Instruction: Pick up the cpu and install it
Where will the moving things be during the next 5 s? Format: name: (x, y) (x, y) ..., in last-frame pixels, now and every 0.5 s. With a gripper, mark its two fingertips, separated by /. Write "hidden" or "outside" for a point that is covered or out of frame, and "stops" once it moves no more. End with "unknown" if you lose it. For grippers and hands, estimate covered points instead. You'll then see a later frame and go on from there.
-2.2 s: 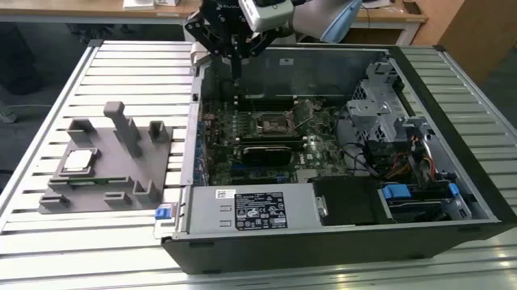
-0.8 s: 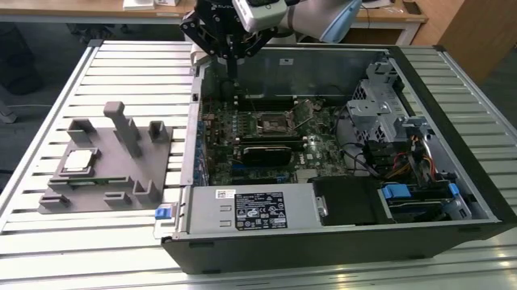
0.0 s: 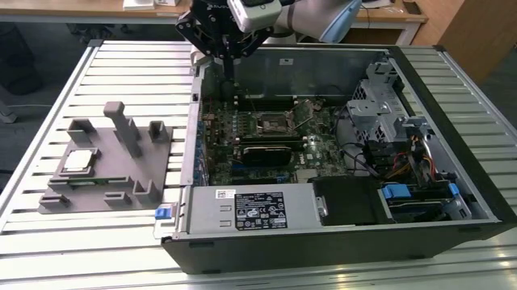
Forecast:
gripper: (231, 79)/(231, 79) (229, 79)/(229, 79) (227, 79)/(227, 79) (225, 79)/(225, 79) (223, 79)/(223, 79) (222, 79)/(221, 79) (220, 79)/(220, 79) (219, 79)/(219, 79) stops

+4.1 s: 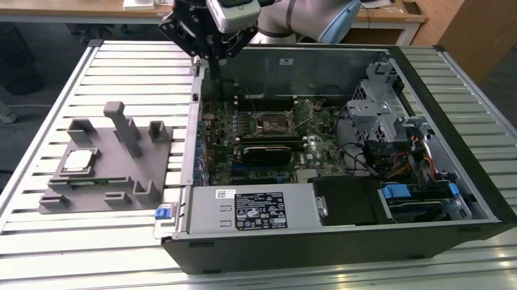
gripper: (218, 79)/(218, 79) (217, 80)/(217, 79) (216, 80)/(216, 80) (215, 80)/(215, 80) (213, 80)/(213, 80) (209, 80)/(208, 80) (200, 80)/(200, 80) (189, 80)/(188, 80) (176, 80)/(176, 80) (166, 81)/(166, 81) (158, 81)/(157, 81)

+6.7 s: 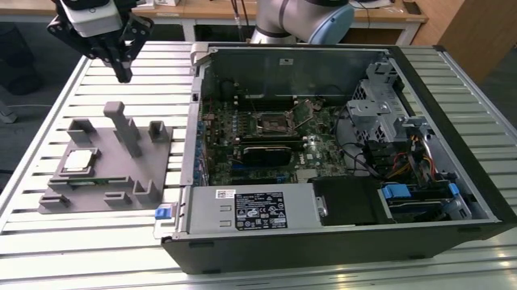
gripper: (129, 82)/(129, 82) (119, 83)/(118, 83) (107, 84)/(107, 84) (97, 85)/(97, 85) (85, 87)/(84, 87) (75, 88)/(74, 88) (65, 90)/(65, 90) (53, 91)/(52, 91) (42, 92)/(42, 92) (36, 92)/(36, 92) (36, 94)/(35, 94)

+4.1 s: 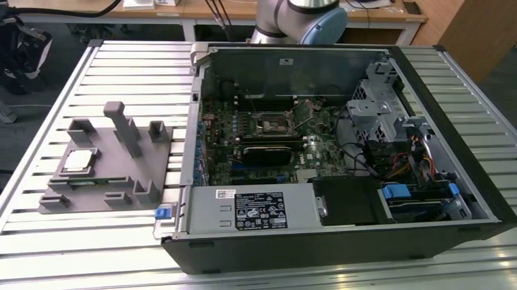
gripper: (40, 92)/(40, 92) (36, 92)/(35, 92) (36, 94)/(35, 94) (37, 95)/(36, 95) (38, 97)/(38, 97) (40, 100)/(40, 100) (41, 102)/(41, 102) (42, 105)/(41, 105) (48, 108)/(33, 108) (53, 112)/(27, 111) (61, 115)/(22, 114)

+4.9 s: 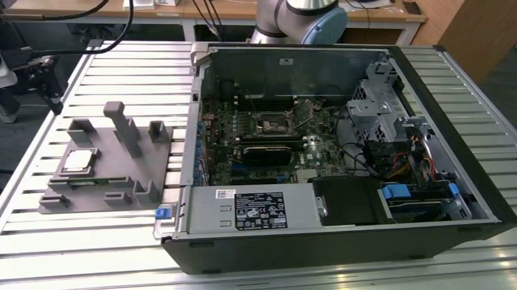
gripper: (60, 114)/(22, 113) (64, 118)/(22, 118) (66, 121)/(24, 121) (68, 124)/(27, 124) (70, 127)/(30, 127) (73, 130)/(33, 130) (75, 133)/(35, 132) (77, 135)/(37, 135) (79, 138)/(41, 138) (81, 142)/(43, 142) (82, 145)/(45, 145)

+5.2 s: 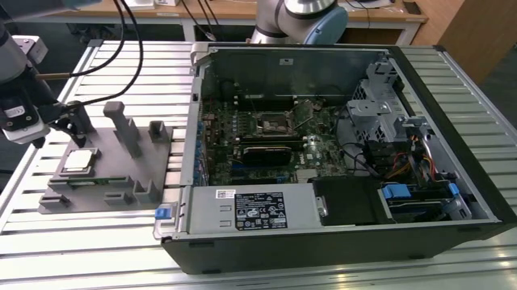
gripper: (83, 146)/(46, 147) (85, 149)/(49, 150) (88, 152)/(52, 153) (90, 154)/(55, 155) (92, 156)/(57, 157) (94, 158)/(59, 159) (94, 159)/(60, 161) (94, 160)/(60, 162) (95, 161)/(61, 163) stops

